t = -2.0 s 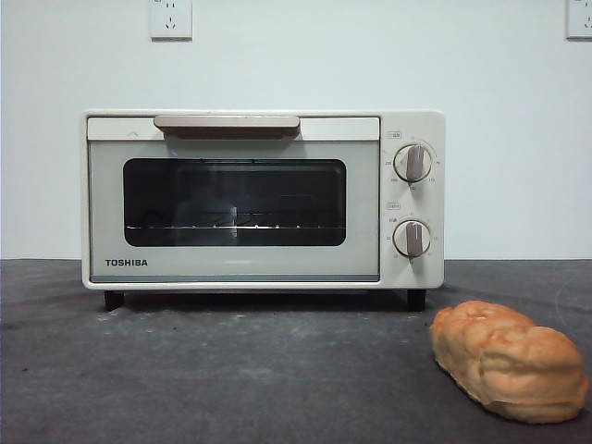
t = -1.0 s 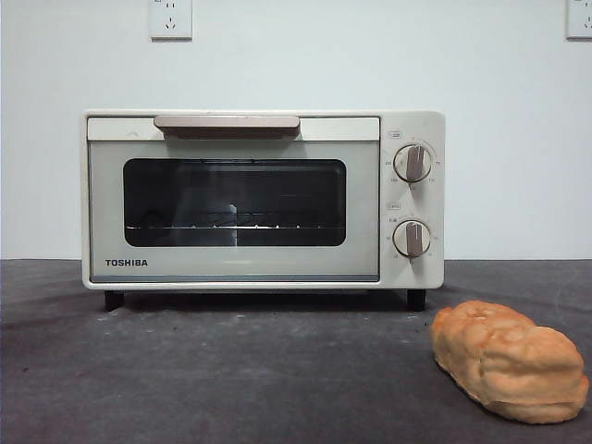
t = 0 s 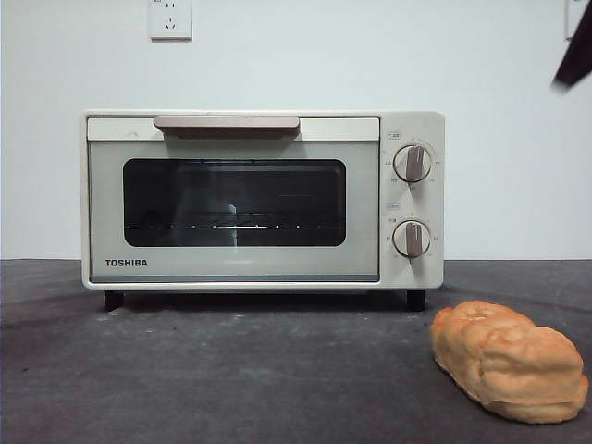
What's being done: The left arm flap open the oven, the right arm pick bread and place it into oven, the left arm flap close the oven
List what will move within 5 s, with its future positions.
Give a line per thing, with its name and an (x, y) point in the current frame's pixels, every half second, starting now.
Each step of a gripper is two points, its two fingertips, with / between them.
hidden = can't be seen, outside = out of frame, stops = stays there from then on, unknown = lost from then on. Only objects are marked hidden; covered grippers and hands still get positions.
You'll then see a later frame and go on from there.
golden bread loaf: (509, 362) (509, 362) (509, 362) (503, 344) (508, 182) (519, 100) (519, 100) (519, 100) (519, 100) (513, 98) (383, 124)
oven door with glass window: (234, 199) (234, 199) (234, 199) (234, 199) (234, 199) (234, 199) (234, 199) (226, 201) (216, 311) stops
left gripper: outside outside outside outside (61, 8)/(67, 4) (192, 78)/(198, 73) (220, 118)/(226, 114) (245, 137)/(251, 132) (206, 210)/(217, 204) (169, 149)/(179, 143) outside
right gripper: (558, 87)/(590, 104) (452, 261)/(537, 270) (432, 351)/(520, 334) (451, 334)/(518, 315) (454, 174)/(513, 156) (469, 96)/(533, 79) (469, 96)/(533, 79) (469, 96)/(533, 79) (469, 96)/(533, 79) (462, 92)/(527, 76) (343, 116)/(409, 107)

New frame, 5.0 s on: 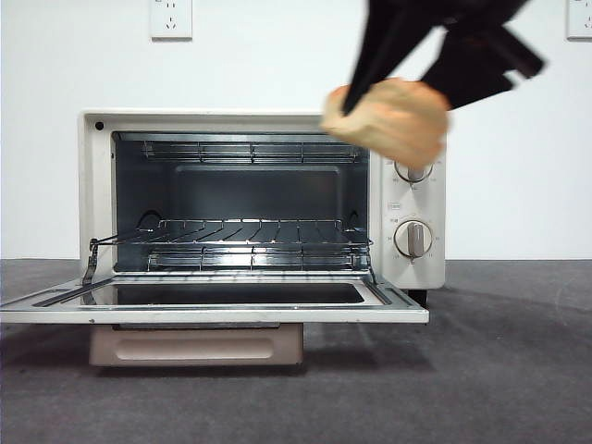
golden bread loaf: (387, 121) (292, 184) (272, 207) (271, 212) stops
right gripper: (346, 114)/(413, 105) (267, 167)/(317, 172) (253, 190)/(299, 200) (244, 198)/(303, 213) (235, 174)/(310, 190) (236, 99)/(318, 122) (302, 17)/(366, 46) (413, 32)/(429, 44) (444, 16)/(450, 25) (447, 22)/(453, 30) (455, 32)/(462, 42)

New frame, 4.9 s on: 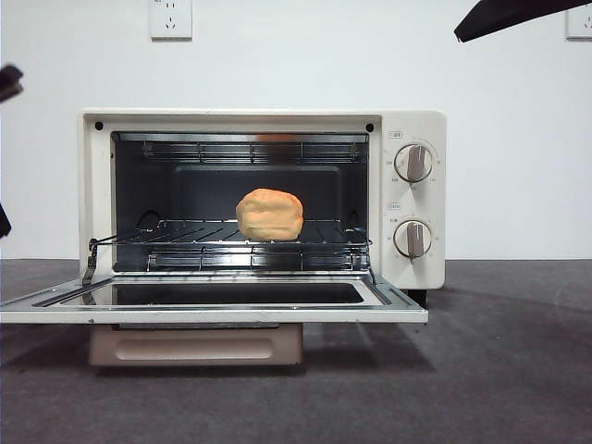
golden bread loaf: (270, 216) (270, 216) (270, 215) (276, 203) (278, 203) stops
oven door with glass window: (216, 309) (216, 309) (217, 307) (220, 255) (230, 213) (236, 199) stops
left gripper: (5, 235)/(10, 228) (14, 313)/(20, 308) (39, 339)/(46, 331) (62, 298)/(68, 290) (87, 237)/(91, 230) (101, 178)/(104, 171) (78, 101)/(82, 94) outside outside outside outside
right gripper: (455, 32)/(462, 42) (455, 32)/(462, 42) (456, 32)/(462, 42) (456, 32)/(462, 42) (456, 32)/(462, 42) (459, 33)/(465, 43) (459, 32)/(465, 42) (453, 25)/(460, 34) (452, 23)/(459, 32) (432, 3)/(442, 15) (432, 3)/(442, 15)

